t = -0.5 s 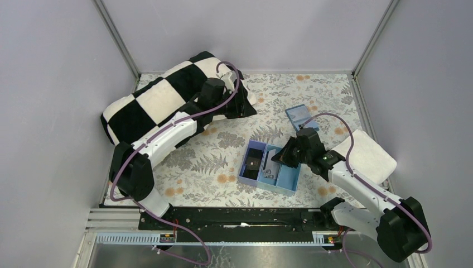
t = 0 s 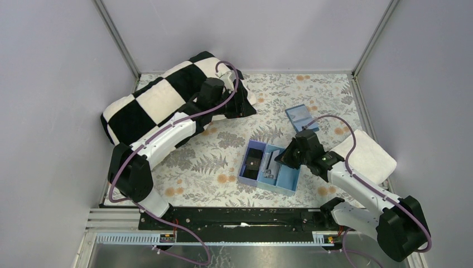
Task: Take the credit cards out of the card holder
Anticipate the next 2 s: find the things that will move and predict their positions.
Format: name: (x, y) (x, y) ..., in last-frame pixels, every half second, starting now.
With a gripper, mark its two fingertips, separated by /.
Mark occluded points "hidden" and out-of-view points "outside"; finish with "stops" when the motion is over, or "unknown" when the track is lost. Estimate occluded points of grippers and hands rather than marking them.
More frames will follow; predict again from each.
robot's left gripper: (246, 113)/(256, 112) (247, 113)/(257, 112) (246, 116)/(256, 115) (245, 117)/(255, 117) (206, 92)/(225, 93)
robot's right gripper: (275, 159)/(275, 159) (276, 154)/(276, 154) (275, 163)/(278, 163) (262, 148)/(282, 151) (297, 98)/(325, 104)

